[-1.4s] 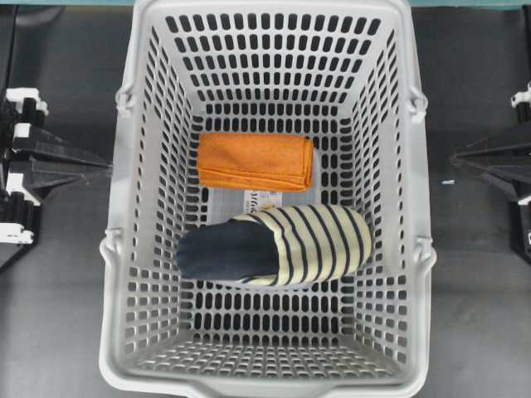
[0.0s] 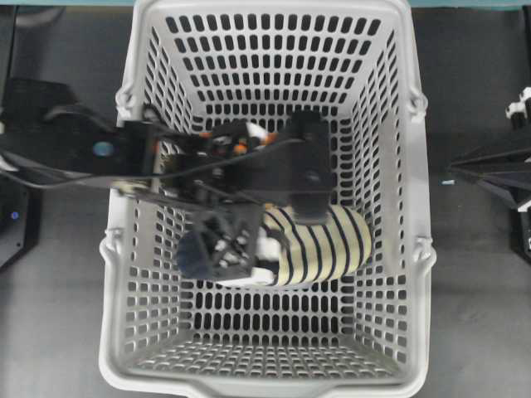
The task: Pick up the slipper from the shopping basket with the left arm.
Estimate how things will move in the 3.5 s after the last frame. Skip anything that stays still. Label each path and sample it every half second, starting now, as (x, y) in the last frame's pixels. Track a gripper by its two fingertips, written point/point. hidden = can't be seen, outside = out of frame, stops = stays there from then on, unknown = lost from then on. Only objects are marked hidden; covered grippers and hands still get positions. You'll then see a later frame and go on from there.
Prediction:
striped slipper with navy insole: (275, 246) (275, 246) (274, 247) (270, 251) (270, 241) stops
left gripper: (253, 261)/(253, 158) (266, 272)/(267, 176) (276, 280)/(278, 193) (272, 278)/(280, 203) (272, 270)/(281, 194) stops

